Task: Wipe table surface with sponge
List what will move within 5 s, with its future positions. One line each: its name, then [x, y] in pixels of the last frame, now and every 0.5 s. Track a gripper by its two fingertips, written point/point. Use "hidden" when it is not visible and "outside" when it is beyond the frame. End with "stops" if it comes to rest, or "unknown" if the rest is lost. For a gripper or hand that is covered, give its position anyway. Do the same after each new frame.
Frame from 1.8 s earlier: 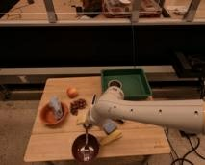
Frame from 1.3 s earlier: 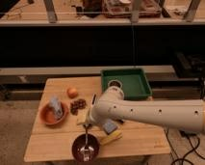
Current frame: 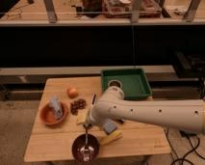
blue-grey sponge: [108, 125] [108, 125] [108, 125] [108, 125] [108, 125] [108, 125] [108, 125] [108, 125] [108, 126] [108, 126] [112, 124]
robot's right gripper: [99, 127]/[78, 123] [99, 126]/[78, 123] [111, 118]/[91, 117] [122, 117]/[102, 117] [119, 120]/[100, 123] [118, 121]/[99, 125] [116, 123]/[98, 126] [115, 121]/[97, 126] [112, 120]/[95, 125] [108, 122]/[101, 124] [109, 120]/[108, 120]

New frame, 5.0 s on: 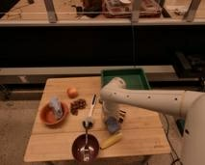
blue-grey sponge: [112, 124] [129, 121] [131, 131] [133, 137] [134, 137] [141, 136] [146, 134] [146, 132] [143, 130] [141, 127] [132, 123]
robot's right gripper: [109, 120]/[108, 120] [124, 116]/[123, 116] [134, 128]/[132, 127] [131, 130]/[129, 129] [132, 129]/[130, 129] [139, 129]/[137, 128] [143, 127]/[142, 126] [143, 125]/[142, 125] [141, 123]/[140, 123] [139, 122]/[137, 121] [127, 115]/[126, 115]

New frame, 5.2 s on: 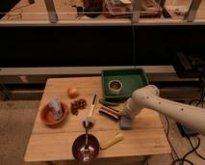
blue-grey sponge: [126, 121] [126, 128] [126, 132] [126, 132] [127, 132] [127, 133] [129, 132] [134, 134] [142, 130] [141, 120] [133, 120]
robot's right gripper: [123, 115]/[122, 114] [122, 125]/[120, 124] [123, 126]/[122, 126] [123, 126]/[122, 126] [123, 126]/[122, 126] [123, 126]/[122, 126] [124, 125]/[123, 125] [131, 126]/[129, 125] [140, 122]/[138, 122] [139, 114]/[138, 114] [129, 114]/[128, 114]

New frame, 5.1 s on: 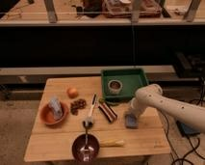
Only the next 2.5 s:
blue-grey sponge: [131, 120] [136, 126] [142, 131] [152, 129] [145, 119] [134, 118]
robot's right gripper: [128, 115]/[127, 114] [128, 120]/[126, 119] [139, 125]/[138, 125] [150, 122]/[149, 121] [141, 112]/[140, 111] [128, 113]/[127, 113]

